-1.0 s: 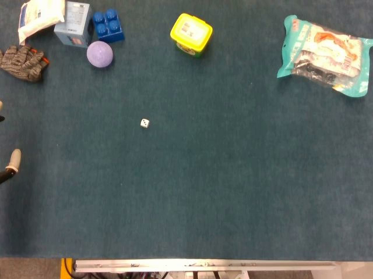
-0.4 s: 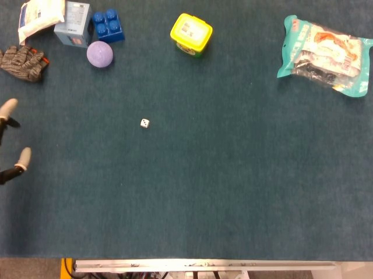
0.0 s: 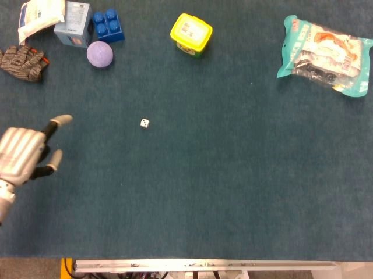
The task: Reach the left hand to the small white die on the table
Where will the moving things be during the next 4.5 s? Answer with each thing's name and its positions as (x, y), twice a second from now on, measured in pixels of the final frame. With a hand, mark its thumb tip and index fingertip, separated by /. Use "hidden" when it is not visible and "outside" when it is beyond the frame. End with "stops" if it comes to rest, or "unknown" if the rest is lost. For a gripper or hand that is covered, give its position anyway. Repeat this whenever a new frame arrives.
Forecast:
small white die: (145, 123) (145, 123) (145, 123) (145, 123) (151, 126) (154, 127) (157, 128) (168, 131) stops
five-fingered robot hand: (59, 151)/(71, 118) (91, 147)/(109, 124) (106, 139)/(122, 117) (118, 141)/(134, 121) (132, 143)/(149, 124) (135, 142)/(152, 123) (136, 146)/(153, 127) (142, 148)/(159, 126) (104, 136)/(109, 97) (47, 133)/(23, 86)

